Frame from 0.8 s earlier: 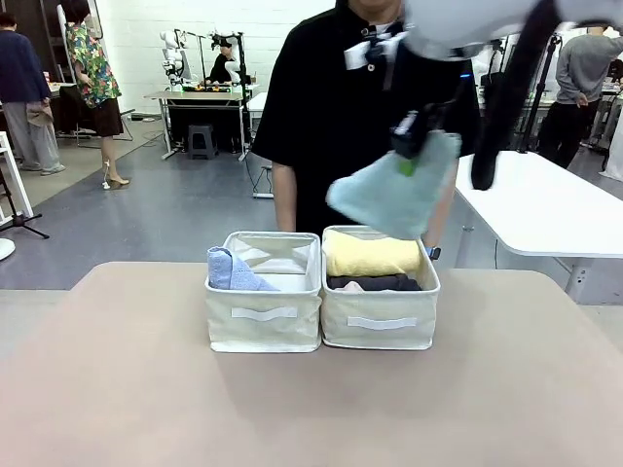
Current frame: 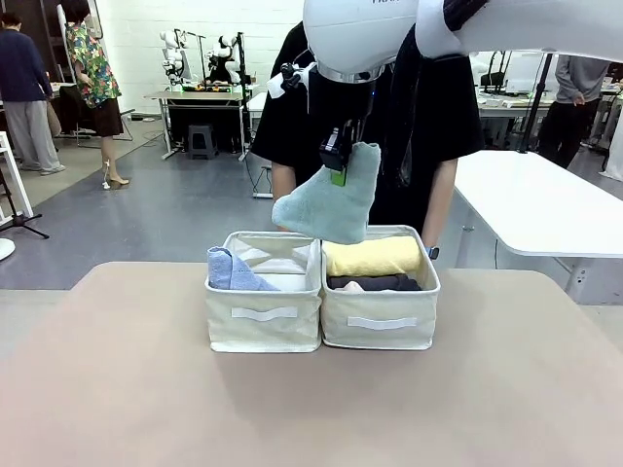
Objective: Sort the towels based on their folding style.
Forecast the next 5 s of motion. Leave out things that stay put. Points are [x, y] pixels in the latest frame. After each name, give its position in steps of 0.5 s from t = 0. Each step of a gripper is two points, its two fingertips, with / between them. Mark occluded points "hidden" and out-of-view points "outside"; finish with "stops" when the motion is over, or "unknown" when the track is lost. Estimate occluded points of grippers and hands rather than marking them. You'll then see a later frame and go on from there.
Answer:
mint green folded towel: [335, 200] [332, 196] [300, 195] [278, 214] [274, 216] [271, 221] [276, 230] [278, 234] [283, 247] [285, 263] [286, 266]
robot's right gripper: [342, 178]/[338, 183] [340, 175]/[336, 180] [307, 173]/[305, 178] [281, 189]/[281, 195] [279, 193]/[278, 198] [277, 199]/[276, 204] [284, 207]/[283, 213] [283, 208]/[282, 213] [288, 225]/[287, 230] [289, 244]/[289, 248] [287, 249]/[287, 254]

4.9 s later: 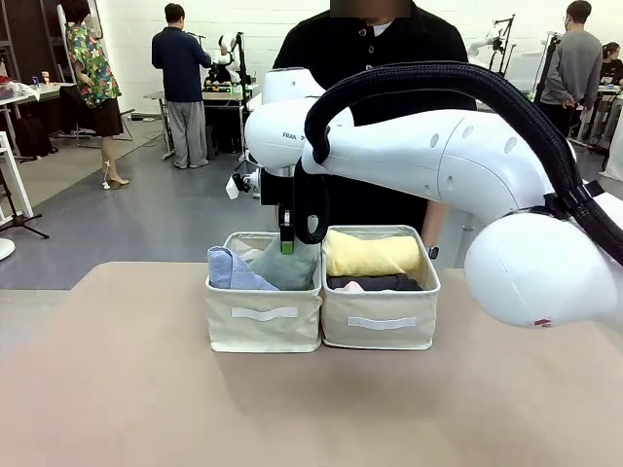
robot's right gripper: [288, 248]/[288, 252] [287, 247]/[287, 260] [289, 241]/[289, 261] [289, 241]/[289, 261] [292, 214]/[291, 234] [382, 164]/[371, 185] [499, 234]/[485, 257] [506, 245]/[493, 269] [505, 243]/[492, 268] [522, 224]/[512, 246] [592, 162]/[618, 184]

